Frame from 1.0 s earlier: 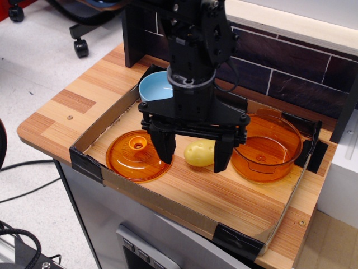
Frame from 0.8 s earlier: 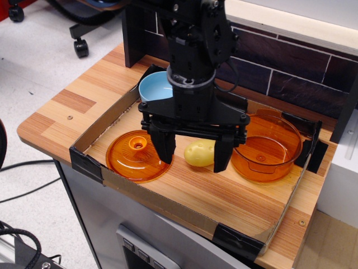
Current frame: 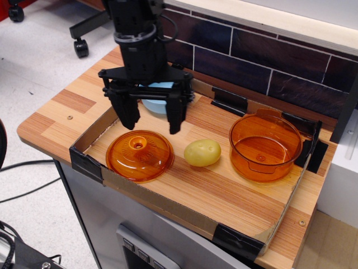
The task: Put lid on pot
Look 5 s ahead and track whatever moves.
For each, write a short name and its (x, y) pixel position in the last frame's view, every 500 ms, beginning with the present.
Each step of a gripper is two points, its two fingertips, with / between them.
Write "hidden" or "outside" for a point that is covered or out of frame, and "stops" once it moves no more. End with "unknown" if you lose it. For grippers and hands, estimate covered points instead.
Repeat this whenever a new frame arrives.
orange transparent lid: (140, 155) (140, 155) (140, 155) (140, 155) (140, 156) (164, 142) (209, 119) (244, 135) (258, 134) (264, 137) (268, 138)
black robot gripper: (130, 128)/(174, 133) (115, 147)/(155, 152) (112, 156)/(150, 163) (119, 154)/(150, 159) (126, 152)/(147, 155) (150, 138)/(174, 140) (195, 112)/(223, 113) (232, 130)/(258, 131) (246, 131)/(271, 131) (252, 132)/(279, 133) (257, 136)/(291, 138)

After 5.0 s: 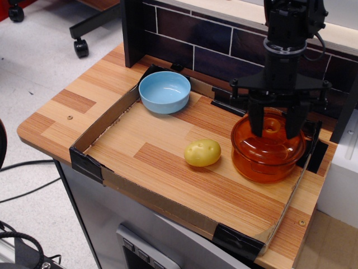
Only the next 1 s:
black robot gripper: (257, 136)/(291, 138) (227, 105)/(278, 103) (191, 83)/(244, 79)

